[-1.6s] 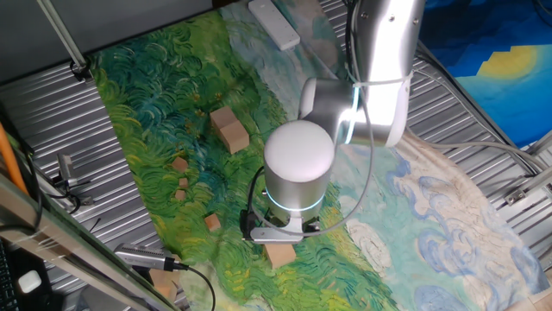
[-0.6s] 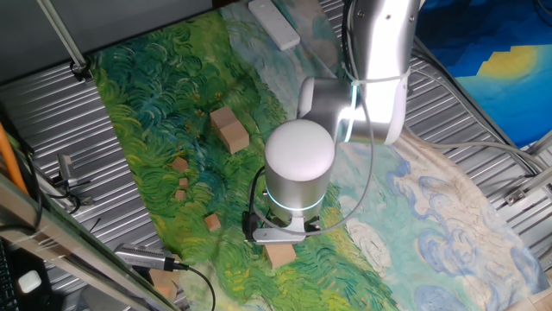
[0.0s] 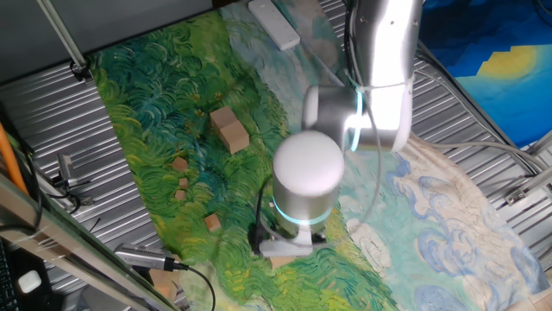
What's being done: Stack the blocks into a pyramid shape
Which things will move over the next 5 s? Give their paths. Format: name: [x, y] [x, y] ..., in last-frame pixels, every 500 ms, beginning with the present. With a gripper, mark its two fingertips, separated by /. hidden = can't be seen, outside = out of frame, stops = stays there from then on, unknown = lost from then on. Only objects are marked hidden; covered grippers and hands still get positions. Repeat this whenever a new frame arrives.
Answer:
gripper: [296, 244]/[296, 244] [303, 257]/[303, 257] [292, 262]/[290, 263] [285, 258]/[271, 263] [286, 248]/[257, 263] [288, 246]/[260, 261] [293, 242]/[262, 260] [300, 241]/[265, 261] [303, 242]/[269, 262] [304, 243]/[269, 262] [299, 243]/[271, 257]

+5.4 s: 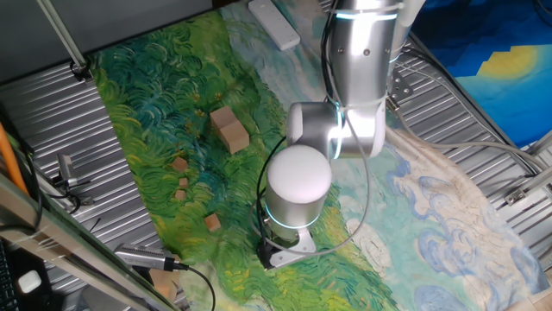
gripper: [297, 246]/[273, 256] [296, 246]/[274, 254] [291, 236]/[269, 245] [281, 214]/[260, 224] [279, 203]/[259, 213] [279, 202]/[258, 212] [279, 202]/[258, 212] [280, 202]/[258, 211] [280, 205]/[258, 210] [280, 205]/[258, 210] [273, 197]/[251, 203]

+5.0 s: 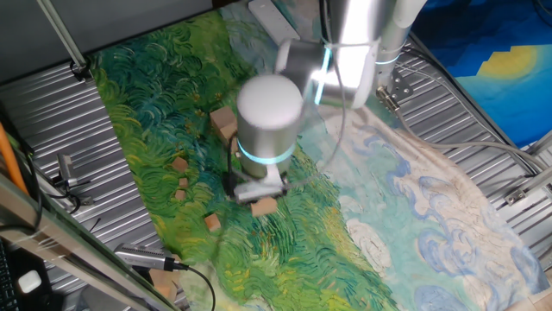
large wooden cube: [263, 200] [257, 183] [252, 167] [249, 159] [249, 155] stops
gripper: [273, 197]/[251, 203] [262, 176]/[242, 184] [259, 159]/[240, 168] [258, 155]/[239, 163] [258, 150]/[239, 158] stops

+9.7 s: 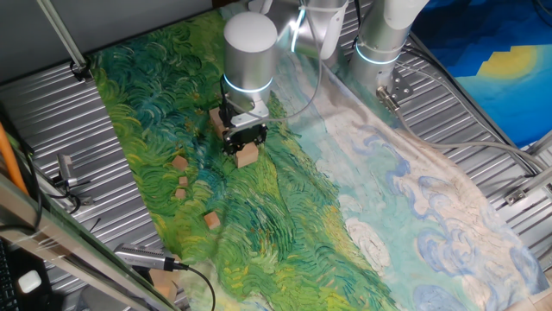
gripper: [254, 150]/[236, 157] [254, 149]/[236, 157] [254, 150]/[236, 157] [254, 150]/[236, 157] [254, 150]/[236, 157] [265, 139]/[236, 150] [260, 154]/[229, 162] [259, 168]/[236, 173] [253, 172]/[248, 173] [250, 172]/[250, 172] [248, 167]/[248, 167]

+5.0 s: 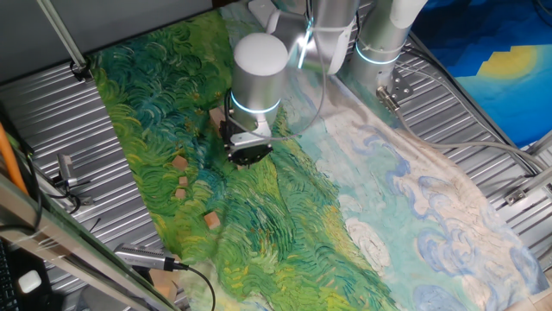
gripper: [248, 167]/[248, 167] [248, 164]/[248, 164] [250, 166]/[250, 166] [244, 170]/[244, 170] [237, 175]/[237, 175] [236, 178]/[236, 178] [217, 192]/[217, 192] [209, 202]/[209, 202] [207, 214]/[207, 214] [208, 220]/[207, 220] [214, 220]/[199, 226]

